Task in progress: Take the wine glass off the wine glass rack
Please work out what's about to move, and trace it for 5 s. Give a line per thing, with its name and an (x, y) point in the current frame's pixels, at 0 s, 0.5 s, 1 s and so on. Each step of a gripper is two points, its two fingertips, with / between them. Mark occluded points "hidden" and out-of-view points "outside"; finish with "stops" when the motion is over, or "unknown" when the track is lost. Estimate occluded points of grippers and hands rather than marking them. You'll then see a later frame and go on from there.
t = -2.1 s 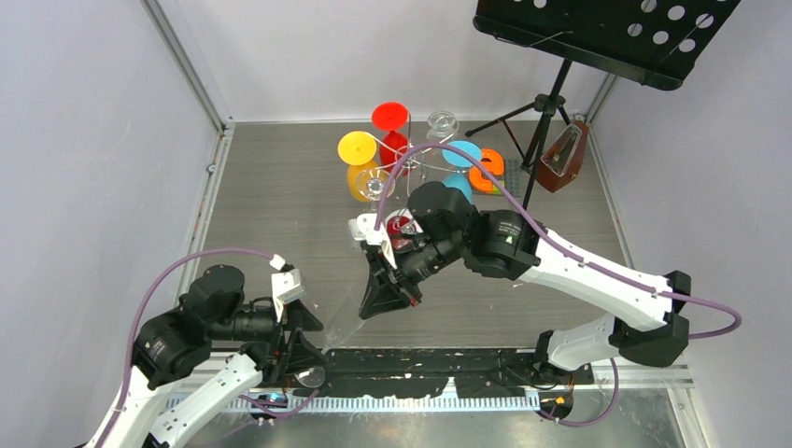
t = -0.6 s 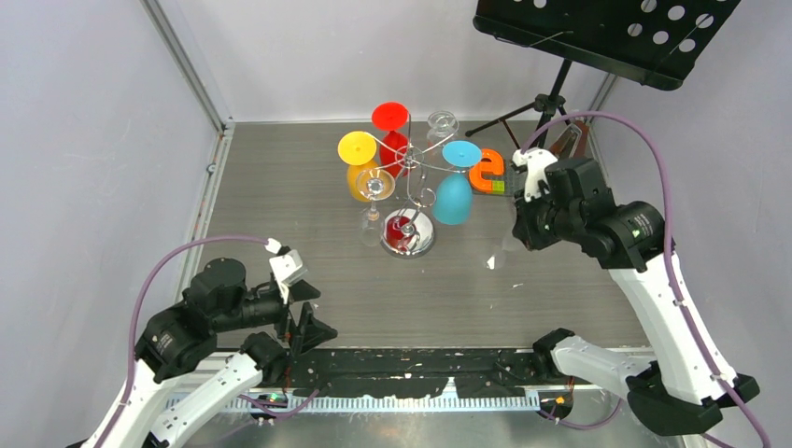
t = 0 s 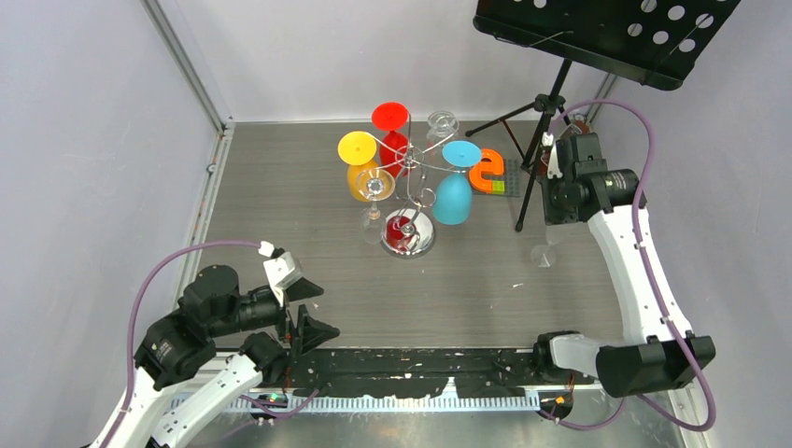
robot's left gripper: (325, 293)/(341, 329) (324, 293)/(340, 330) (324, 293)/(340, 330) (324, 293)/(340, 330) (325, 290)/(341, 325) (327, 265)/(347, 297) (339, 231)/(362, 248) (353, 211)/(376, 210) (360, 199)/(375, 190) (367, 199)/(380, 188) (372, 196)/(382, 186)
robot's right gripper: (552, 220)/(553, 219) (556, 213)/(557, 213) (557, 208)/(558, 208) (553, 207)/(562, 207) (558, 185)/(579, 186) (558, 171)/(584, 174) (542, 178)/(566, 178) (529, 193)/(553, 189) (529, 199)/(554, 193) stops

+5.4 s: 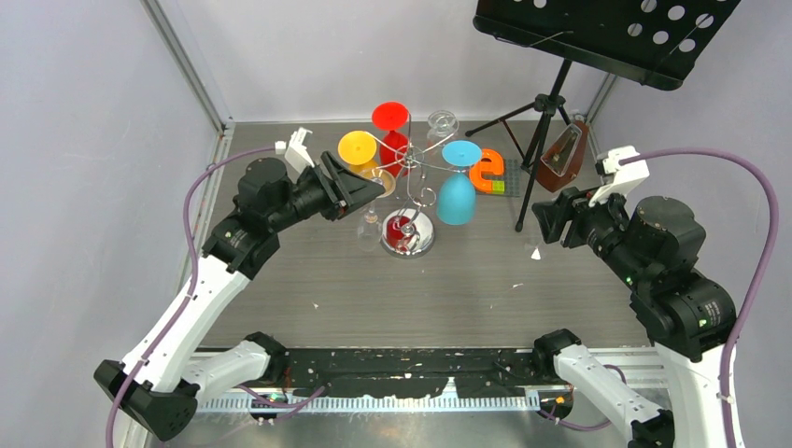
clear wine glass: (372, 208) (374, 209) (373, 208) (371, 202) (369, 196) (368, 191) (368, 186) (374, 186) (383, 193) (384, 211) (376, 257)
robot's left gripper: (374, 194)/(382, 186) (373, 188)/(378, 183) (373, 186)/(376, 183) (372, 184)/(372, 184) (369, 183)/(369, 183) (356, 177)/(356, 177) (360, 167)/(360, 166) (374, 166)/(374, 165) (383, 177)/(383, 176) (379, 204)/(379, 204) (366, 259)/(366, 259)
robot's right gripper: (534, 203)/(560, 197) (535, 204)/(561, 198) (537, 206)/(563, 199) (538, 208)/(565, 201) (540, 208)/(567, 201) (541, 208)/(567, 201) (542, 207)/(569, 200) (544, 207)/(571, 201) (544, 207)/(571, 201) (530, 212)/(556, 203) (492, 232)/(511, 223)

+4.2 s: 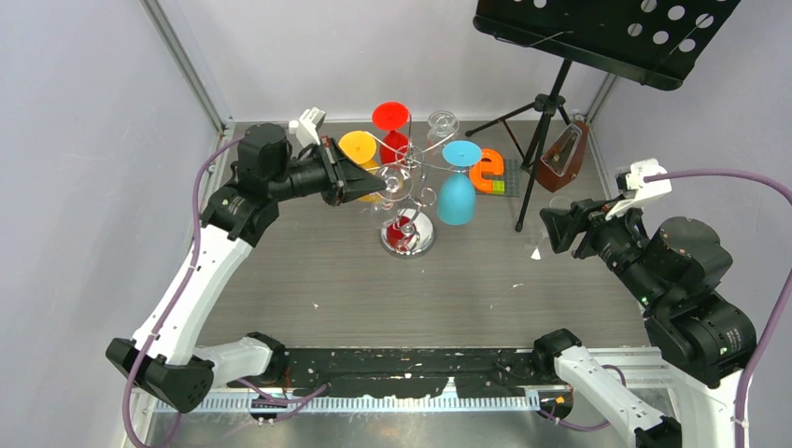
clear wine glass: (387, 197) (381, 229) (374, 275) (381, 290) (385, 278) (384, 255) (381, 252) (375, 251) (369, 250) (374, 253) (397, 250)
robot's left gripper: (385, 184)/(385, 184) (372, 227)/(372, 227) (366, 276)/(366, 276) (381, 302)/(381, 302) (388, 315)/(388, 316) (396, 319)/(396, 319) (396, 318)/(397, 318) (393, 315)/(393, 315) (393, 314)/(393, 314) (390, 303)/(404, 330) (384, 280)/(410, 318)
robot's right gripper: (542, 208)/(570, 201) (510, 217)/(533, 207) (478, 245)/(494, 234) (440, 262)/(456, 253) (417, 277)/(432, 269) (397, 296)/(414, 288) (388, 295)/(406, 288) (381, 297)/(392, 293) (379, 292)/(381, 292) (388, 296)/(389, 295) (414, 286)/(416, 285)

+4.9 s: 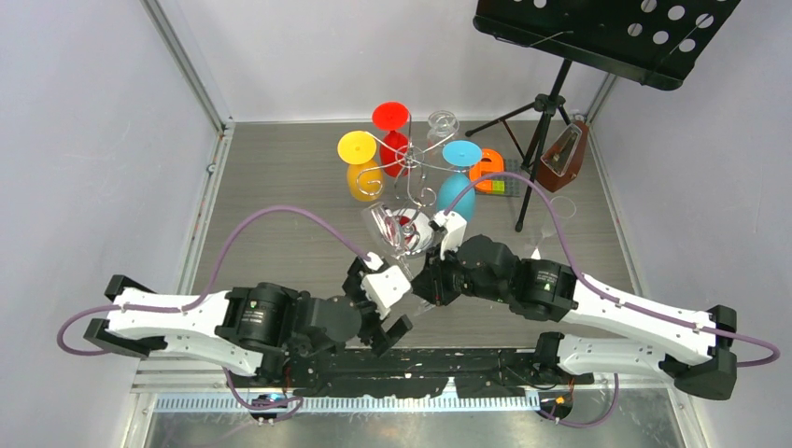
clear wine glass: (396, 250) (405, 249) (413, 248) (410, 268) (404, 269) (395, 269) (388, 270) (384, 271) (382, 272) (372, 266) (339, 247)
robot's left gripper: (386, 283)/(411, 321) (362, 261)/(392, 289) (342, 249)/(370, 261) (341, 251)/(361, 251) (343, 264)/(359, 260) (345, 268)/(359, 265) (348, 269)/(357, 266) (353, 269)/(354, 269) (351, 269)/(352, 269) (337, 261)/(337, 261) (298, 239)/(299, 239)
robot's right gripper: (411, 286)/(413, 285) (435, 273)/(436, 271) (450, 269)/(451, 266) (450, 273)/(451, 271) (443, 271)/(443, 269) (436, 268)/(436, 265) (425, 269)/(426, 266) (423, 269)/(424, 267) (421, 270)/(423, 259) (429, 270)/(434, 250) (437, 265)/(454, 234)

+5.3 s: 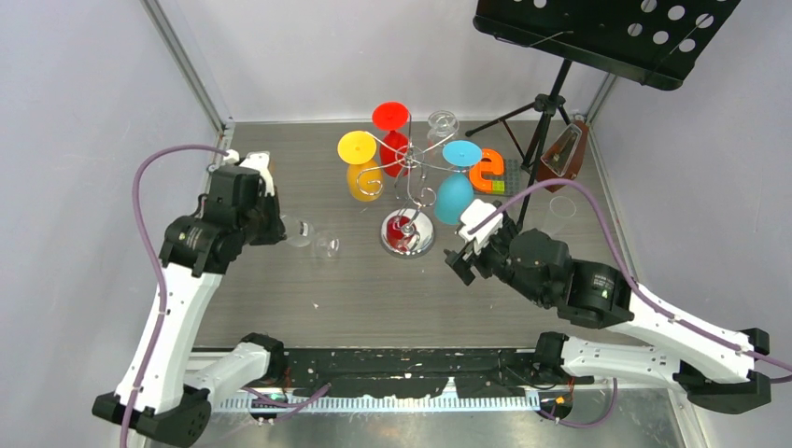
clear wine glass: (309, 236) (295, 221) (284, 204) (279, 202) stops
robot's left gripper: (282, 227)/(282, 227) (271, 206)/(272, 206) (263, 186)/(263, 185) (258, 185)/(258, 185) (248, 176)/(267, 173) (243, 178)/(277, 173) (263, 179)/(297, 175) (314, 169)/(336, 162) (336, 155)/(353, 145) (343, 156)/(358, 146) (347, 153)/(359, 145)
robot's right gripper: (446, 249)/(473, 219) (453, 266)/(479, 238) (451, 280)/(475, 255) (450, 285)/(474, 260) (450, 286)/(474, 260) (451, 286)/(476, 261) (453, 285)/(479, 261) stops

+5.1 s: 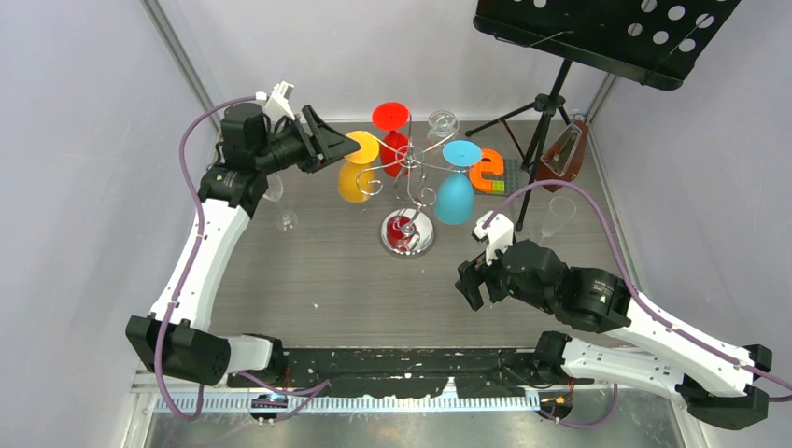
yellow wine glass: (358, 167) (347, 171) (351, 169) (352, 165) (351, 159) (353, 154) (349, 145) (358, 141) (364, 150) (356, 162) (340, 168)
robot's left gripper: (348, 152)/(359, 144) (348, 144)/(358, 137) (355, 147)/(365, 140) (358, 144)/(365, 138) (363, 140)/(364, 139) (362, 136)/(362, 136) (359, 127)/(359, 127) (368, 122)/(368, 122) (375, 136)/(375, 136) (369, 151)/(369, 151) (351, 159)/(351, 159)

